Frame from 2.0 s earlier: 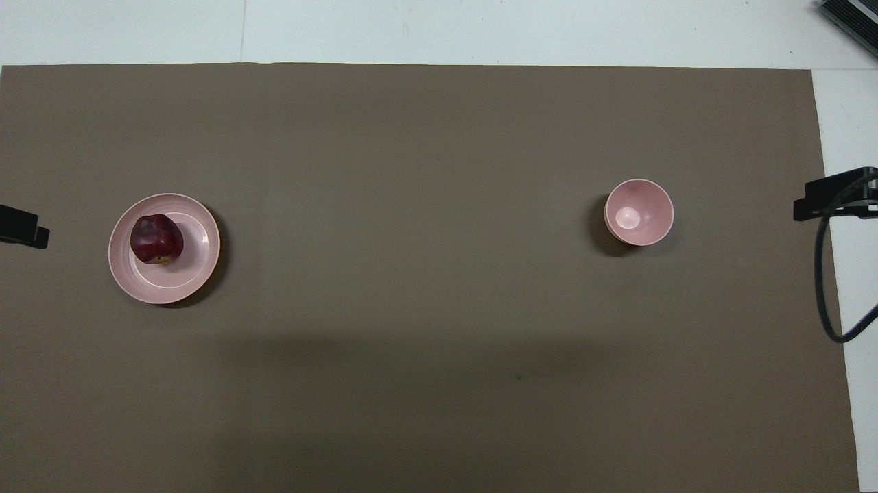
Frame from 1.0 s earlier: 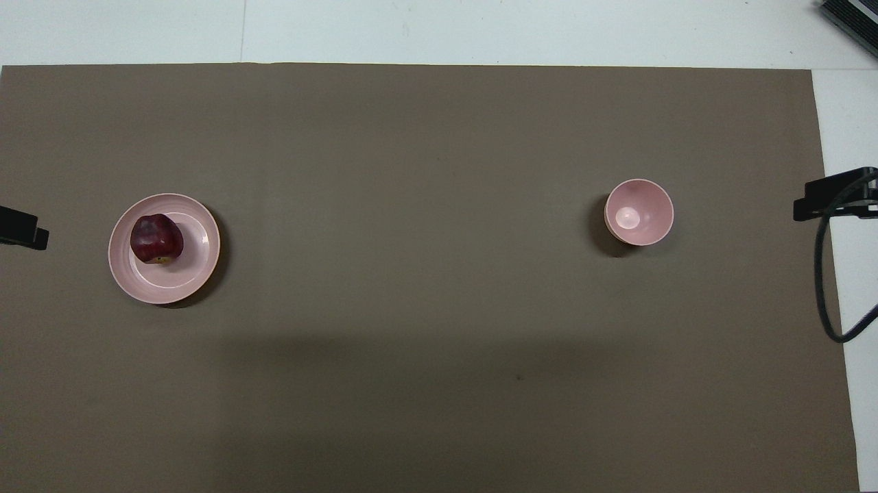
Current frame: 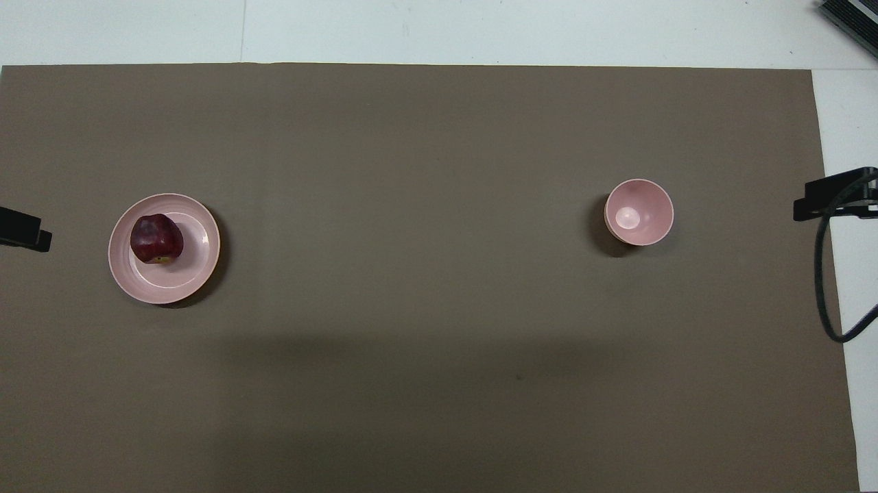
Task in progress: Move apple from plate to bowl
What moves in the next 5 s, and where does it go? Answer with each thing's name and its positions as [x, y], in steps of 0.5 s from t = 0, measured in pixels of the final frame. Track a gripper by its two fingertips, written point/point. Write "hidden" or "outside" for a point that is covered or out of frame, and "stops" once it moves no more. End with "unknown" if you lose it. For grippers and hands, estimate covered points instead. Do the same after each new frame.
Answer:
red apple: [156, 238] [156, 238] [156, 238] [156, 238] [156, 238] [156, 238] [156, 238] [155, 236] [150, 225] [173, 215] [228, 210]
robot's left gripper: [40, 241]/outside [41, 242]/outside [47, 244]/outside [81, 220]/[11, 221] [126, 218]/[66, 218] [160, 228]/[107, 229] [174, 234]/[123, 235] [176, 238]/[135, 239] [171, 224]/[128, 224] [193, 216]/[149, 217] [253, 205]/[216, 213]

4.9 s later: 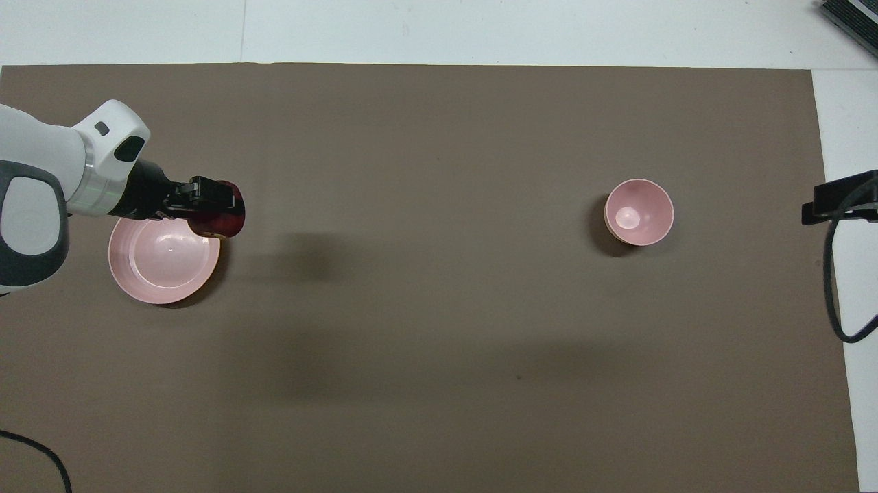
red apple: [215, 210] [287, 214] [314, 212] [347, 220] [383, 216] [432, 202] [467, 192] [509, 205] [539, 218] [553, 223] [568, 232]
robot's left gripper: [238, 206]/[200, 214] [307, 208]/[273, 218] [337, 200]/[301, 220] [372, 198]/[341, 239] [397, 187]/[376, 241] [438, 163]/[427, 229] [472, 147]/[471, 221] [516, 174]/[519, 245] [539, 180]/[546, 251] [550, 184]/[558, 255] [565, 192]/[574, 264]
robot's right gripper: outside/[810, 215] outside/[801, 215] [833, 221]/[763, 215] [776, 212]/[721, 209] [709, 208]/[673, 200] [659, 207]/[634, 191] [616, 207]/[603, 182] [591, 211]/[589, 179] [583, 215]/[595, 185] [579, 230]/[590, 196] [584, 242]/[597, 206]

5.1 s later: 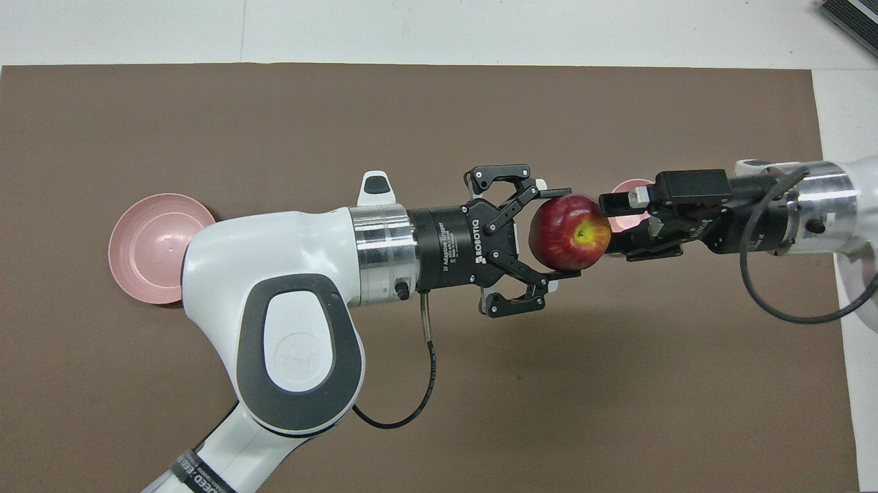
red apple: [569, 233] [583, 244] [598, 256] [604, 264] [605, 267] [604, 268] [603, 268] [619, 262] [642, 268] [657, 262] [646, 252]
robot's left gripper: [568, 194]/[577, 266] [581, 204]/[590, 276] [597, 216]/[605, 288] [604, 223]/[610, 296] [604, 227]/[611, 299] [604, 227]/[610, 300] [597, 217]/[606, 302] [588, 209]/[599, 293] [509, 165]/[521, 246] [438, 162]/[436, 236] [371, 179]/[357, 244]
robot's right gripper: [586, 242]/[599, 207] [586, 241]/[600, 209] [583, 244]/[597, 215] [586, 257]/[601, 231] [585, 261]/[602, 239] [585, 261]/[601, 240] [584, 262]/[600, 242] [598, 256]/[616, 235] [631, 263]/[634, 244] [657, 257]/[641, 242] [662, 247]/[627, 233]

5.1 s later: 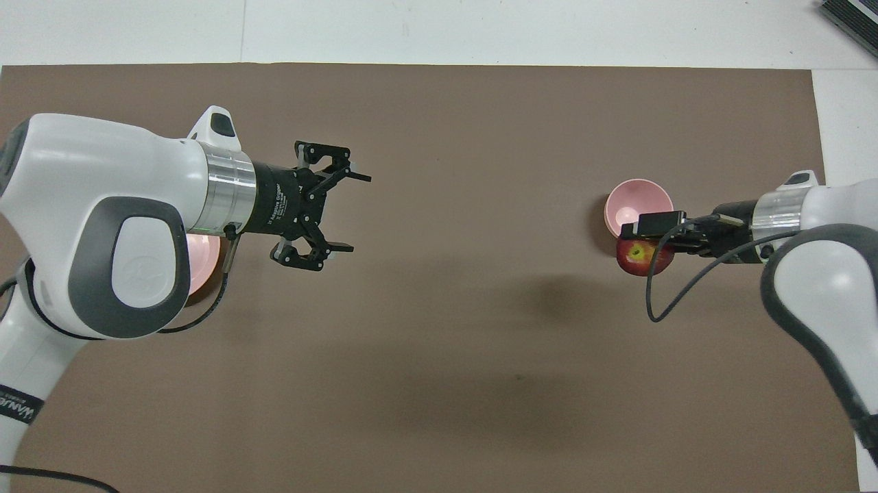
red apple: [645, 251] [652, 240] [657, 228] [649, 217] [638, 213] [637, 212] [637, 212] [638, 216] stops
robot's left gripper: [364, 179]/[349, 243] [299, 199]/[267, 251] [243, 205]/[198, 242] [198, 224]/[138, 237] [166, 227]/[99, 226] [145, 221]/[73, 219] [141, 233]/[66, 229] [139, 234]/[61, 229] [107, 254]/[21, 245] [107, 280]/[23, 272] [92, 280]/[7, 273]
robot's right gripper: [660, 245]/[624, 232] [673, 231]/[627, 223] [683, 220]/[635, 214] [674, 210]/[625, 205] [664, 209]/[617, 204] [664, 206]/[618, 201] [662, 207]/[615, 202] [663, 206]/[614, 201] [665, 200]/[616, 195] [682, 183]/[630, 177] [733, 164]/[670, 154]

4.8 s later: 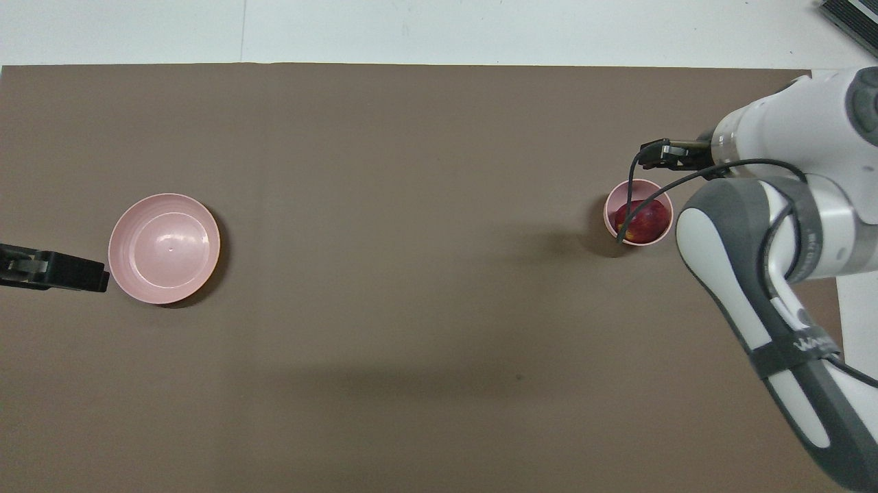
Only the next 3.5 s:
robot's right gripper: [706, 171]/[649, 163] [769, 173]/[700, 160] [813, 194]/[736, 180] [821, 191]/[741, 177] [825, 209]/[745, 194] [867, 233]/[779, 217] outside/[806, 230] outside/[803, 238]

